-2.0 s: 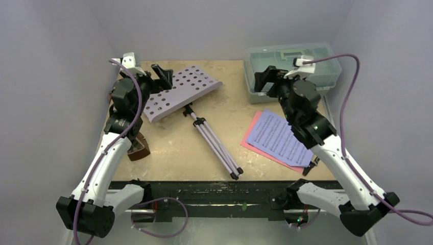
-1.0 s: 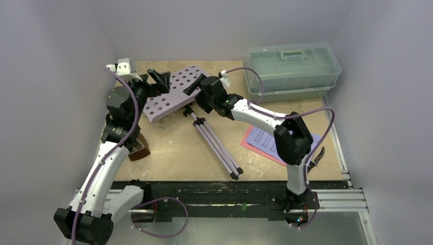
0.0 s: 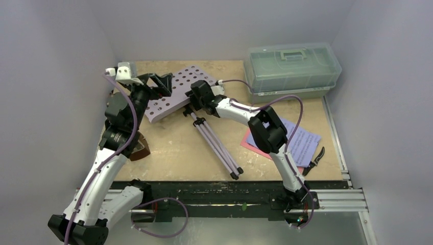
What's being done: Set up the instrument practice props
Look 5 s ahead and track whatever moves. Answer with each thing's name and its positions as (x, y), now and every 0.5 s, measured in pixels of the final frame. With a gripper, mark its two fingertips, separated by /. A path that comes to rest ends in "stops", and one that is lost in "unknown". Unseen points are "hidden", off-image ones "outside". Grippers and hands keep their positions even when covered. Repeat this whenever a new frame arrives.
lilac perforated music stand: (190, 106) (191, 104) (184, 91) (172, 68) (172, 55) (182, 53) (187, 53) (189, 54) (189, 55) (189, 54) (181, 54)
robot's left gripper: (148, 74)/(170, 73) (147, 75)/(170, 74) (135, 67)/(158, 65) (117, 73)/(140, 67) (119, 82)/(141, 74) (146, 89)/(165, 90) (143, 97)/(162, 93) (186, 78)/(199, 83) (205, 60)/(214, 67) (212, 64)/(214, 65) (204, 66)/(207, 67)
robot's right gripper: (188, 93)/(192, 101) (189, 95)/(191, 99) (191, 86)/(192, 91) (185, 61)/(186, 66) (202, 42)/(201, 46) (212, 46)/(209, 49) (217, 45)/(213, 48) (217, 46)/(213, 49) (217, 46)/(213, 50) (218, 46)/(215, 50) (228, 63)/(225, 71)

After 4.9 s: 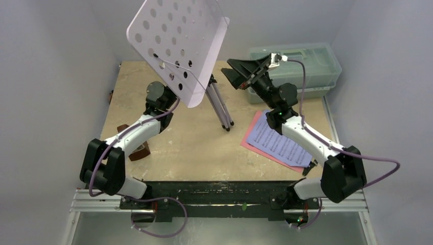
lilac perforated music stand: (182, 54) (174, 52) (171, 51) (169, 50) (183, 48) (194, 48) (192, 51) (189, 56) (181, 59) (161, 61) (161, 62)
robot's left gripper: (206, 66)/(208, 67) (199, 66)/(202, 67) (198, 66)/(201, 67) (196, 66)/(198, 67) (199, 62)/(202, 63) (204, 65)/(207, 66) (199, 66)/(201, 67) (195, 71)/(198, 72) (192, 55)/(196, 57) (189, 43)/(192, 46) (181, 50)/(185, 52)
robot's right gripper: (229, 60)/(223, 68) (219, 98)/(229, 93) (206, 101)/(211, 95) (202, 96)/(203, 94) (201, 96)/(201, 96) (204, 100)/(204, 100) (195, 104)/(196, 104) (191, 114)/(191, 113) (196, 111)/(196, 111) (198, 116)/(199, 115) (193, 121)/(194, 121)

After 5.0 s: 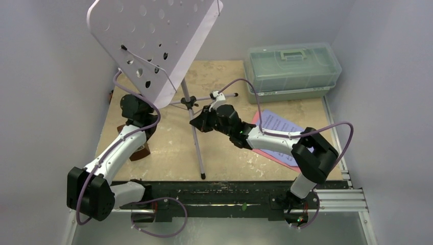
lilac perforated music stand: (161, 62) (165, 60) (168, 60) (168, 60) (174, 49) (174, 50) (167, 51) (167, 53) (170, 56) (171, 58) (174, 61)
robot's left gripper: (180, 50)/(184, 52) (176, 55)/(183, 57) (178, 58)/(188, 60) (177, 78)/(194, 80) (195, 75)/(197, 76) (203, 76)/(206, 79) (202, 79)/(204, 82) (206, 88)/(208, 91) stops
robot's right gripper: (193, 121)/(193, 121) (191, 121)/(192, 121) (190, 119)/(191, 119) (190, 119)/(191, 119) (191, 116)/(192, 116) (192, 117)/(193, 117) (187, 120)/(188, 120) (193, 130)/(204, 122) (204, 117)/(215, 105) (202, 109)/(203, 108) (206, 109)/(206, 111)

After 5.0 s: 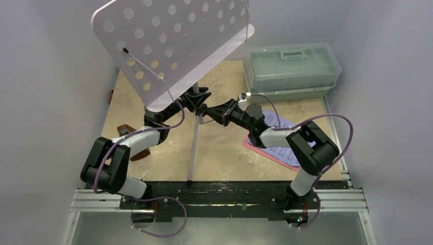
lilac perforated music stand: (174, 62) (173, 60) (173, 59) (172, 58) (171, 56) (171, 55) stops
robot's right gripper: (206, 109)/(206, 111) (214, 111)/(225, 110) (213, 123)/(217, 112) (204, 118)/(205, 109) (203, 113)/(204, 111) (204, 114)/(204, 114) (207, 105)/(212, 109) (207, 125)/(217, 109) (204, 127)/(204, 113) (202, 112)/(202, 111) (201, 113)/(202, 113)

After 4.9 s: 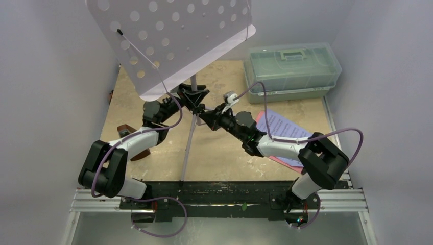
lilac perforated music stand: (171, 52) (173, 56) (173, 57) (174, 58) (175, 59) (175, 59) (177, 57) (182, 48) (180, 54) (176, 55) (174, 50)
robot's left gripper: (206, 87)/(208, 89) (206, 87)/(209, 90) (207, 88)/(209, 91) (208, 88)/(210, 91) (208, 89)/(210, 92) (208, 88)/(210, 91) (213, 88)/(214, 91) (217, 88)/(217, 91) (215, 92)/(215, 95) (215, 92)/(215, 95) (211, 86)/(212, 89)
robot's right gripper: (201, 113)/(201, 113) (200, 112)/(199, 116) (204, 112)/(217, 109) (211, 131)/(217, 111) (207, 125)/(205, 115) (203, 112)/(203, 112) (203, 111)/(203, 111) (204, 109)/(204, 109) (194, 124)/(208, 114) (191, 133)/(194, 131) (185, 124)/(185, 124)

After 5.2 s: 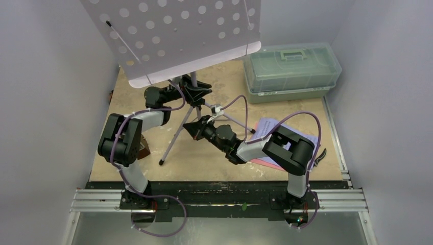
lavender sheet music: (284, 143) (284, 144) (283, 143) (283, 143) (283, 143) (283, 143) (283, 143) (283, 143) (272, 149) (251, 159) (231, 168)
pink paper sheet: (280, 148) (280, 148) (279, 148) (279, 148) (279, 148) (279, 148) (279, 148) (279, 148) (268, 151) (247, 159) (226, 166)
robot's left gripper: (212, 87)/(212, 90) (210, 84)/(211, 87) (209, 81)/(210, 84) (204, 78)/(206, 81) (200, 72)/(204, 77) (189, 73)/(200, 83) (179, 87)/(191, 93) (169, 103)/(184, 104) (162, 112)/(178, 110) (178, 114)/(192, 118) (210, 141)/(221, 152)
robot's right gripper: (184, 124)/(184, 124) (187, 121)/(187, 121) (190, 118)/(190, 118) (186, 112)/(186, 112) (187, 114)/(187, 114) (188, 115)/(188, 115) (189, 111)/(192, 109) (200, 123)/(211, 116) (243, 118)/(261, 122) (247, 135)/(264, 141) (220, 151)/(234, 149)

